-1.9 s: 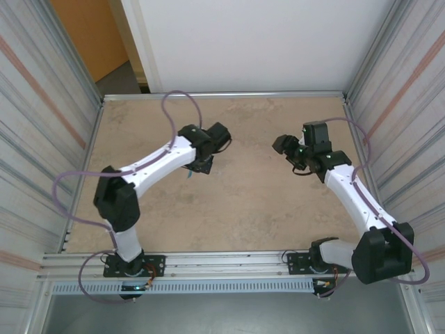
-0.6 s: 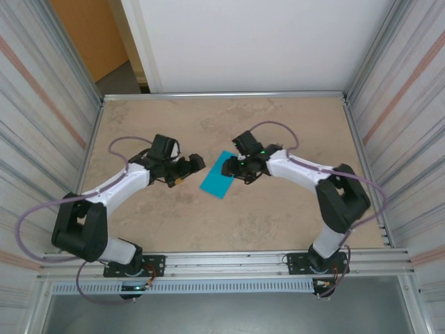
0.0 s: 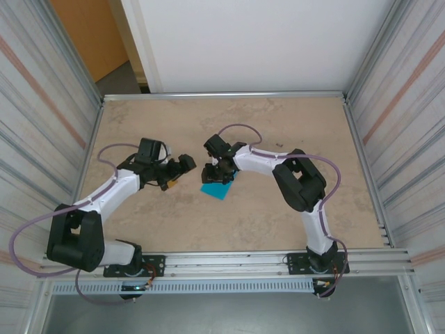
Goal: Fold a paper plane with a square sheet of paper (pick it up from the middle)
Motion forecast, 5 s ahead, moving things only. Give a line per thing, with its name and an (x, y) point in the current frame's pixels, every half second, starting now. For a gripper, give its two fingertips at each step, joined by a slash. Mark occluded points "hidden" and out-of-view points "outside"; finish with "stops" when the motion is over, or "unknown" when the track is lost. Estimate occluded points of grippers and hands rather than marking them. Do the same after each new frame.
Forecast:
turquoise sheet of paper: (220, 175) (225, 186) (225, 186) (225, 185) (225, 184) (226, 184) (227, 184) (228, 184) (229, 181) stops
robot's left gripper: (178, 180)/(195, 167) (185, 187)/(199, 174) (199, 201)/(210, 193) (205, 203)/(211, 199) (213, 199)/(218, 194) (216, 191)/(220, 188) (217, 189)/(218, 189) (216, 187)/(216, 187) (220, 187)/(220, 187) stops
robot's right gripper: (206, 182)/(215, 182) (214, 185)/(223, 185) (227, 186)/(233, 189) (229, 186)/(233, 188) (229, 187)/(233, 188) (229, 187)/(233, 188) (228, 185)/(235, 187) (225, 173)/(241, 171) (221, 194)/(235, 184) (222, 207)/(233, 193) (224, 199)/(232, 190)

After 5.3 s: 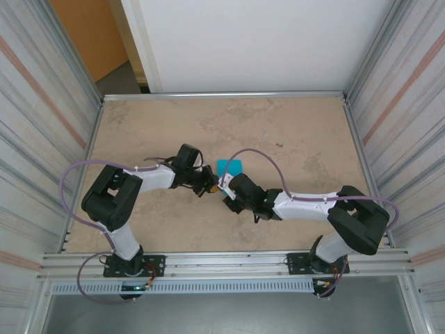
turquoise sheet of paper: (230, 180) (231, 178) (233, 180) (235, 181) (238, 183) (239, 184) stops
robot's left gripper: (222, 187)/(222, 187) (219, 187)/(220, 185) (207, 181)/(211, 175) (214, 180)/(219, 175) (227, 174)/(230, 172) (233, 177)/(235, 175) stops
robot's right gripper: (226, 197)/(230, 191) (226, 193)/(226, 193) (233, 187)/(233, 187) (235, 191)/(235, 191) (234, 198)/(234, 198) (238, 197)/(238, 197) (246, 194)/(246, 194) stops

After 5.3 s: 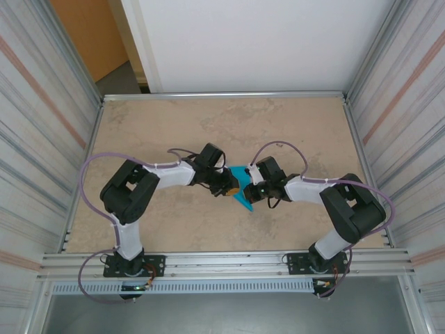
robot's right gripper: (245, 193)/(245, 193) (245, 192)/(245, 192) (245, 192)/(245, 192) (244, 192)/(244, 192) (244, 192)/(244, 192) (244, 190)/(251, 189) (244, 192)/(247, 192) (239, 202)/(240, 202) (241, 202)/(242, 202) stops

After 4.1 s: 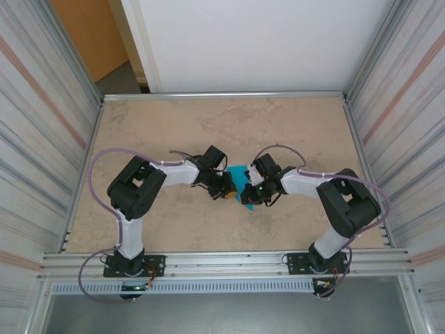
robot's left gripper: (235, 195)/(236, 195) (235, 195)/(236, 195) (235, 196)/(235, 195) (235, 195)/(235, 195) (235, 195)/(236, 194) (235, 193)/(236, 193) (240, 196)/(241, 196) (232, 192)/(233, 192) (212, 179)/(213, 178) (199, 183)/(205, 180) (212, 187)/(218, 183)
robot's right gripper: (241, 202)/(242, 202) (242, 202)/(243, 202) (244, 204)/(245, 204) (252, 210)/(254, 210) (251, 204)/(253, 205) (245, 206)/(246, 207) (244, 207)/(245, 207) (245, 207)/(245, 207) (241, 205)/(242, 206) (230, 186)/(234, 187) (234, 190)/(237, 191)

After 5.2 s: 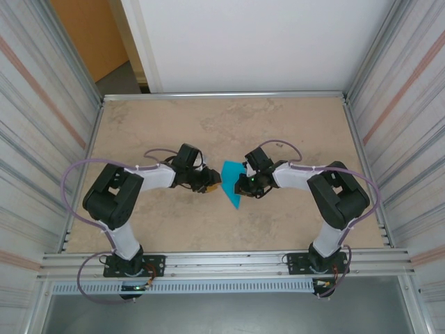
turquoise sheet of paper: (233, 181) (233, 181) (234, 180) (235, 180) (236, 179) (219, 176) (210, 175) (208, 175) (208, 176) (207, 177) (203, 180)
robot's left gripper: (217, 186)/(222, 183) (219, 186)/(223, 183) (221, 183)/(225, 181) (226, 181)/(230, 179) (228, 181)/(229, 181) (214, 179)/(214, 179) (205, 178)/(205, 178) (206, 180)/(206, 180) (206, 181)/(207, 181) (205, 181)/(208, 178) (186, 174)/(191, 168)
robot's right gripper: (236, 192)/(238, 192) (237, 192)/(238, 192) (237, 192)/(238, 192) (237, 191)/(239, 191) (238, 190)/(240, 190) (237, 174)/(247, 174) (215, 185)/(224, 179) (209, 192)/(216, 186) (210, 190)/(216, 184) (211, 190)/(214, 187) (211, 190)/(213, 188)

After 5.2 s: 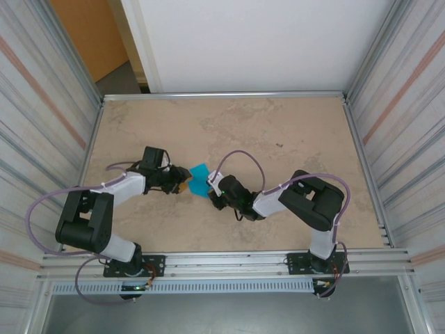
robot's left gripper: (188, 184)/(192, 179) (192, 186)/(196, 181) (196, 190)/(200, 184) (197, 191)/(202, 185) (197, 192)/(202, 186) (196, 192)/(201, 187) (197, 185)/(202, 180) stops

